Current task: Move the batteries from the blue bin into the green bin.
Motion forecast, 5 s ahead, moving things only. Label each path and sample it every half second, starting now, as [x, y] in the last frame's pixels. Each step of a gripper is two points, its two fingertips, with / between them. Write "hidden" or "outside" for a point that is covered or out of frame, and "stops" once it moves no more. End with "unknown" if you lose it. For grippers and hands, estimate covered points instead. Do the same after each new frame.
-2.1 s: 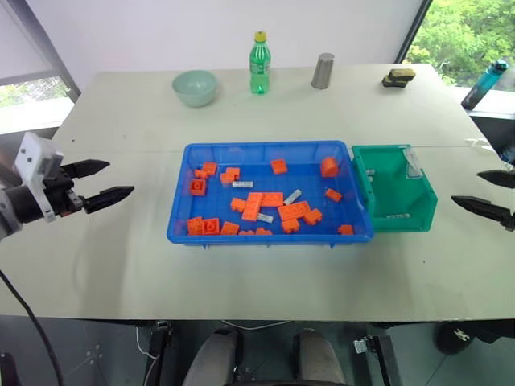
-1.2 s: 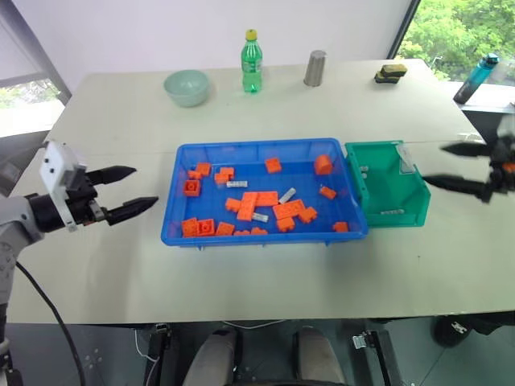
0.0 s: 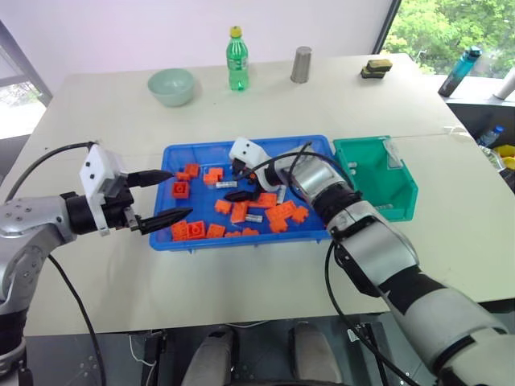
silver battery: [226, 184] [251, 154] [344, 142] [358, 178] [370, 207] hidden hidden hidden hidden hidden [370, 207]
silver battery: [253, 218] [257, 214] [268, 209] [266, 210] [263, 210] [261, 210] [259, 210] [259, 209] [279, 202] [332, 183] [384, 165]
silver battery: [282, 195] [286, 195] [297, 195] [294, 195] [292, 195] hidden hidden hidden hidden hidden [291, 195]
long orange brick: [240, 209] [245, 204] [256, 199] [254, 199] [252, 199] [252, 199] [247, 196] [241, 192] stops
long orange brick: [262, 200] [268, 200] [278, 199] [275, 199] [273, 199] [273, 199] [271, 199] [271, 198] [271, 196] stops
long orange brick: [281, 211] [284, 212] [294, 213] [291, 213] stops
left gripper: [174, 175]/[193, 209] [181, 173]/[200, 207] [196, 171]/[213, 205] [200, 170]/[218, 205] [205, 170]/[222, 206] [205, 172]/[221, 208] [205, 172]/[221, 208] [205, 171]/[221, 207] [207, 171]/[222, 208] [215, 171]/[227, 210] [222, 171]/[231, 212]
right gripper: [232, 177]/[223, 197] [256, 152]/[250, 165] [347, 145]/[344, 150] [319, 148]/[310, 162] [292, 158]/[278, 178] [272, 194]/[258, 213] [266, 201]/[251, 220] [264, 200]/[249, 220] [284, 194]/[271, 212] [333, 179]/[325, 190] [383, 164]/[378, 168]

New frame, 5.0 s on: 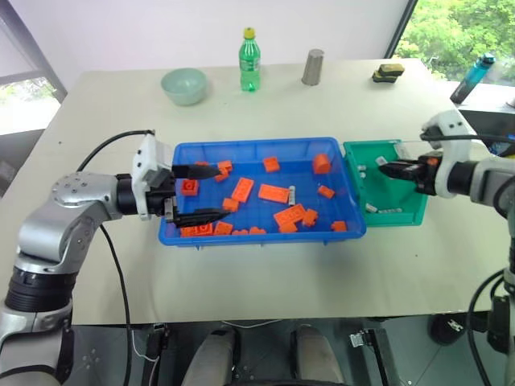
silver battery: [384, 165] [381, 193] hidden hidden hidden hidden hidden hidden hidden [388, 194] [391, 195]
silver battery: [291, 195] [289, 195] [289, 195] [289, 195] [288, 195] [288, 196] [288, 196] [289, 195] [316, 185] [397, 161] hidden
long orange brick: [290, 216] [287, 216] [287, 216] [283, 217] [279, 218] [279, 218] [279, 218] [279, 219] [280, 219] [282, 219] [285, 220]
left gripper: [222, 171]/[231, 212] [225, 172]/[234, 212] [220, 174]/[232, 214] [218, 172]/[230, 212] [216, 169]/[229, 209] [215, 168]/[228, 208] [214, 169]/[227, 209] [213, 170]/[226, 209] [208, 168]/[222, 206] [198, 163]/[212, 199] [194, 155]/[206, 192]
right gripper: [383, 164]/[378, 168] [347, 133]/[325, 155] [301, 170]/[292, 201] [295, 179]/[287, 205] [291, 186]/[286, 207] [292, 184]/[285, 207] [293, 182]/[284, 207] [295, 180]/[285, 206] [319, 176]/[308, 195] [403, 153]/[383, 170] [408, 147]/[383, 171]

